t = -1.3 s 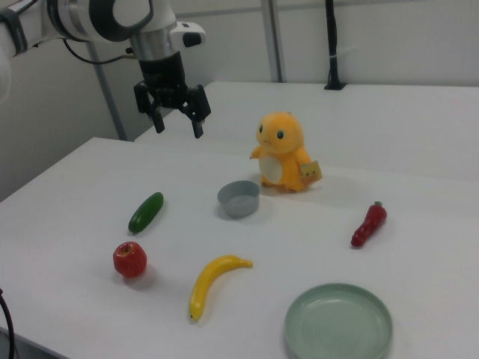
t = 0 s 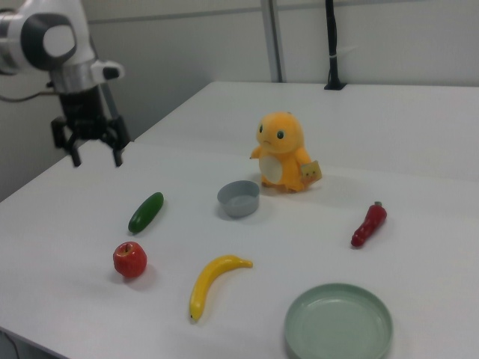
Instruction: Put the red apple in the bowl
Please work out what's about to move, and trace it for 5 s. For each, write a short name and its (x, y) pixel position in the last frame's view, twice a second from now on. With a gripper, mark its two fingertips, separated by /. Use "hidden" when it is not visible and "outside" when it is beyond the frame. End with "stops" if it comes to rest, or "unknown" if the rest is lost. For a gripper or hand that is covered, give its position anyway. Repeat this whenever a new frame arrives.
red apple: (130, 260) (130, 260) (130, 260) (132, 254) (134, 247) (136, 240) (175, 210) (214, 180) (227, 179) (232, 185) (233, 189)
black robot gripper: (77, 165)/(119, 165) (88, 203)/(128, 201) (99, 240)/(137, 236) (106, 248)/(142, 243) (114, 246)/(146, 241) (121, 244)/(150, 239) (161, 213)/(189, 210) (202, 182)/(227, 182) (215, 181)/(241, 181) (213, 180)/(240, 180) (186, 154)/(216, 156)

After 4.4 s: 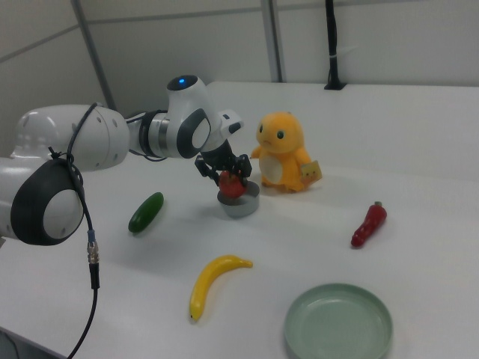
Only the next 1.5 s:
red apple: (232, 184) (233, 188) (233, 193) (234, 194)
black robot gripper: (219, 185)/(245, 185) (191, 160)/(221, 161) (164, 134)/(197, 136) (134, 134)/(168, 139)

